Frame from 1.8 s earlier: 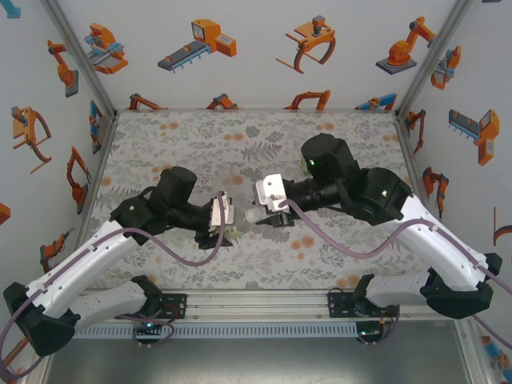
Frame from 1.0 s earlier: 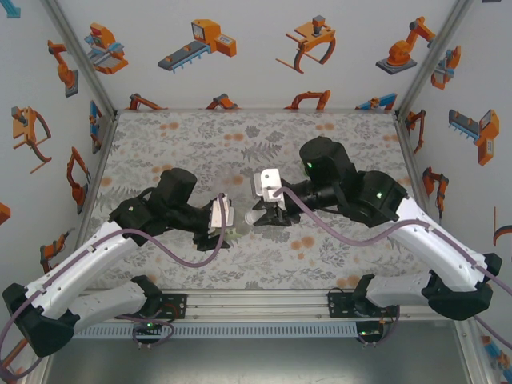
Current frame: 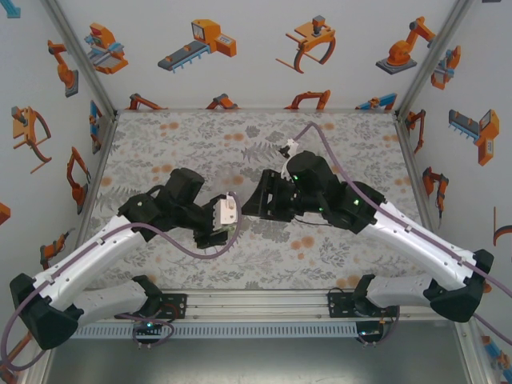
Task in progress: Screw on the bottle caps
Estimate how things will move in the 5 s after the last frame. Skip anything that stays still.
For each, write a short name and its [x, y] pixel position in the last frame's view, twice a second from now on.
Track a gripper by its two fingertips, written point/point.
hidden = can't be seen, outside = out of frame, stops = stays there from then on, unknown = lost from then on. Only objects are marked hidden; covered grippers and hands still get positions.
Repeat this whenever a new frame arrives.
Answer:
bottle with pale green label: [229, 226] [231, 225] [234, 225] [235, 225] [235, 225] [235, 226] [234, 225] [231, 220] [236, 219] stops
robot's left gripper: [235, 219]/[235, 238] [241, 213]/[241, 234] [240, 213]/[240, 234] [240, 214]/[240, 235] [240, 215]/[239, 236] [240, 216]/[239, 236] [238, 215]/[238, 235] [235, 211]/[237, 231] [242, 207]/[244, 227] stops
robot's right gripper: [246, 194]/[260, 198] [248, 182]/[264, 171] [254, 210]/[255, 185] [250, 221]/[246, 199] [248, 220]/[245, 205] [245, 220]/[241, 205] [241, 209]/[243, 197] [253, 185]/[261, 188] [249, 182]/[262, 182] [251, 197]/[258, 177] [252, 217]/[250, 195]

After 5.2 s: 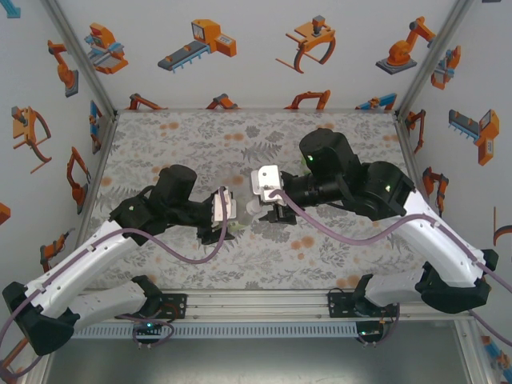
robot's right gripper: [251, 216]/[248, 194] [246, 214]/[243, 197] [243, 207]/[244, 197] [259, 188]/[266, 191] [255, 179]/[267, 179] [256, 200]/[262, 178] [255, 219]/[254, 197] [247, 216]/[245, 198] [245, 215]/[244, 201] [252, 189]/[260, 185] [267, 181]/[274, 186]

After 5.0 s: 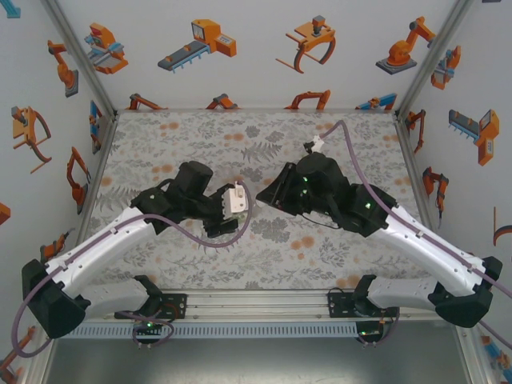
bottle with pale green label: [241, 213] [250, 211] [251, 216] [247, 221] [246, 222] [246, 222] [246, 221] [247, 218] [249, 215] [250, 220] [249, 224]
white bottle cap: [261, 200] [269, 199] [269, 203] [264, 207] [264, 209] [264, 210] [263, 209] [265, 205] [268, 202] [268, 208] [266, 213]
robot's left gripper: [242, 207]/[244, 225] [254, 204]/[255, 223] [255, 208]/[255, 228] [252, 211]/[250, 232] [252, 212]/[251, 233] [252, 213]/[250, 234] [251, 215]/[249, 235] [248, 207]/[249, 227] [248, 205]/[249, 224] [254, 212]/[253, 232] [253, 216]/[250, 236]
robot's right gripper: [266, 181]/[275, 186] [267, 178]/[282, 170] [270, 213]/[274, 186] [263, 217]/[264, 191] [262, 217]/[262, 196] [259, 215]/[259, 197] [256, 212]/[257, 198] [266, 181]/[274, 182] [274, 179]/[281, 185] [256, 191]/[268, 174] [263, 222]/[259, 200]

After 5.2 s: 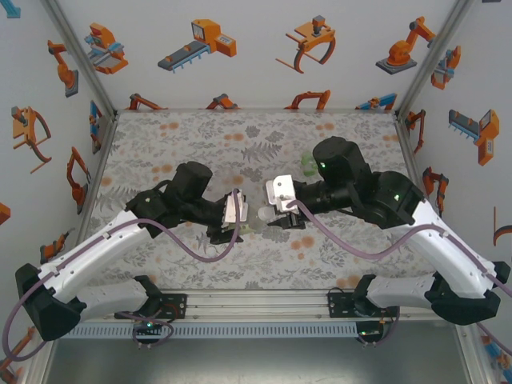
bottle with pale green label: [248, 225] [247, 224] [245, 219] [248, 209] [258, 194] [268, 178] [270, 169] [273, 160] [275, 156] stops
white bottle cap: [266, 214] [264, 212] [264, 207] [265, 195] [270, 178] [275, 160] hidden hidden hidden [278, 136] [278, 136]
robot's left gripper: [253, 216]/[250, 237] [252, 218]/[250, 238] [248, 210]/[249, 229] [246, 206]/[248, 226] [246, 196]/[251, 229] [221, 183]/[240, 202] [201, 189]/[227, 187] [194, 194]/[219, 186] [193, 194]/[218, 186] [191, 190]/[217, 183] [207, 177]/[234, 174]
robot's right gripper: [261, 223]/[258, 203] [257, 218]/[255, 205] [263, 186]/[270, 184] [272, 182]/[278, 187] [275, 169]/[283, 173] [271, 140]/[280, 140] [263, 119]/[272, 117] [265, 123]/[274, 120] [265, 126]/[282, 121] [267, 111]/[288, 106] [291, 129]/[314, 125]

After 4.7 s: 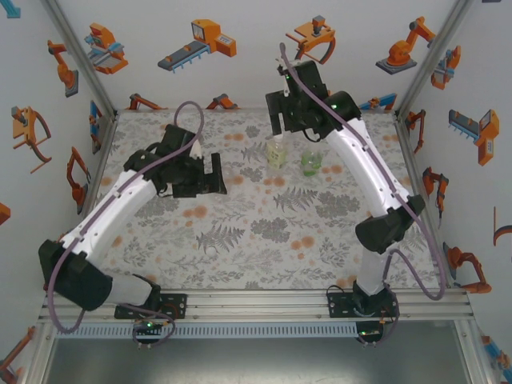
clear unlabelled bottle: [225, 181] [222, 184] [220, 185] [219, 186] [224, 166] [231, 140] [248, 145] [257, 146] stops
robot's left gripper: [196, 181]/[224, 176] [208, 177]/[234, 176] [211, 181]/[236, 182] [217, 186]/[233, 187] [217, 175]/[232, 175] [231, 139]/[243, 139] [255, 141]/[260, 152] [269, 146]/[272, 161] [265, 140]/[270, 165] [267, 146]/[264, 171] [267, 138]/[266, 164]
robot's right gripper: [274, 111]/[297, 106] [300, 141]/[324, 138] [311, 153]/[335, 150] [317, 156]/[341, 154] [323, 154]/[348, 152] [298, 141]/[319, 135] [271, 118]/[285, 110] [251, 133]/[263, 121] [248, 135]/[256, 122] [254, 140]/[253, 120] [253, 140]/[255, 122]

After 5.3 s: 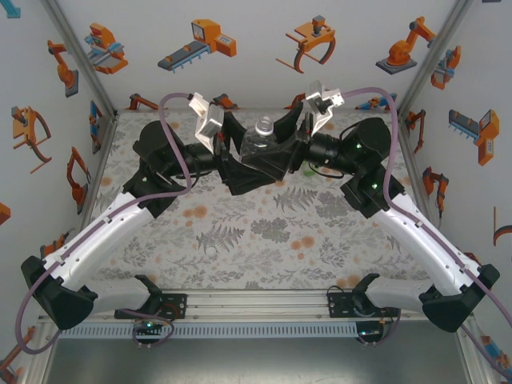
clear unlabelled bottle: [259, 145] [241, 144] [222, 142] [203, 148] [182, 163] [165, 176] [159, 179] [154, 181] [164, 179] [183, 181] [202, 186]
robot's left gripper: [269, 140]/[269, 164] [270, 143]/[271, 161] [242, 133]/[248, 149] [198, 149]/[209, 157] [177, 173]/[190, 180] [152, 179]/[169, 182] [141, 179]/[159, 180] [143, 179]/[160, 181] [149, 180]/[165, 182] [190, 182]/[200, 188] [204, 189]/[212, 197]
robot's right gripper: [252, 139]/[256, 122] [253, 140]/[258, 120] [261, 142]/[272, 125] [235, 195]/[250, 185] [217, 230]/[231, 222] [200, 243]/[213, 234] [199, 245]/[209, 237] [200, 244]/[207, 239] [240, 233]/[248, 229] [271, 229]/[279, 228] [270, 228]/[281, 227]

